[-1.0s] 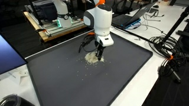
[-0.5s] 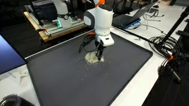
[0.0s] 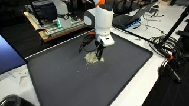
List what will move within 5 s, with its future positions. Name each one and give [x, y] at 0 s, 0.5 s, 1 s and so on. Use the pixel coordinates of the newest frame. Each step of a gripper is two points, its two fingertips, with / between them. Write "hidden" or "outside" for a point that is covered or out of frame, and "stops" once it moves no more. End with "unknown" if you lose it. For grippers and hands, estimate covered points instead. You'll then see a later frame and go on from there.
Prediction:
gripper: [99, 59]/[99, 59] [98, 60]/[100, 56] [98, 55]/[102, 49] [101, 49]/[105, 46] [103, 48]/[106, 47] [104, 52]/[107, 49] [104, 55]/[108, 49] [101, 57]/[106, 48] [97, 61]/[104, 51] [95, 68]/[102, 56] [89, 67]/[97, 55]

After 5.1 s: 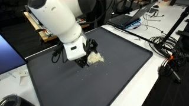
gripper: [88, 66]/[95, 54] [81, 59]/[89, 48] [75, 52]/[83, 43] [72, 45]/[81, 38] [78, 40]/[88, 36] [83, 40]/[92, 37] [86, 41]/[94, 38] [88, 39]/[96, 38] [86, 39]/[94, 39] [88, 35]/[96, 35] [94, 26]/[103, 27]

